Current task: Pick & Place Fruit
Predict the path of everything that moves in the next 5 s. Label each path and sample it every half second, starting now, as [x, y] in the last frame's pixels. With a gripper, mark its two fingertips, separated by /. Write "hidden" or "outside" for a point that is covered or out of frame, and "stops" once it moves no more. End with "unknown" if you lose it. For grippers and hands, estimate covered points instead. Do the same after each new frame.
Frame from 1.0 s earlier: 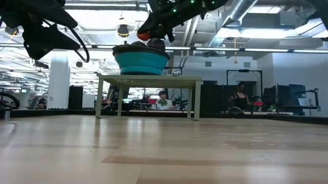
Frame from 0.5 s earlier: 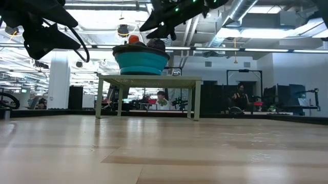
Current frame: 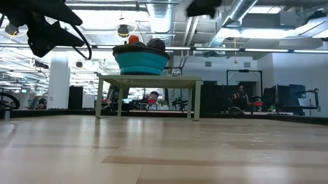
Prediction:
robot's left gripper: [84, 43]/[82, 24] [87, 40]/[86, 21] [107, 31]/[108, 14] [113, 35]/[112, 23] [87, 27]/[81, 18] [88, 47]/[86, 44] [89, 55]/[86, 53] [84, 43]/[81, 41] [84, 42]/[81, 39] stops
robot's right gripper: [181, 12]/[182, 15] outside [261, 14]/[261, 14] [260, 23]/[259, 23] stops

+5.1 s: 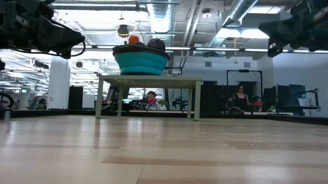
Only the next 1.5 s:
robot's right gripper: [259, 25]/[259, 25] [266, 39]/[265, 39] stops

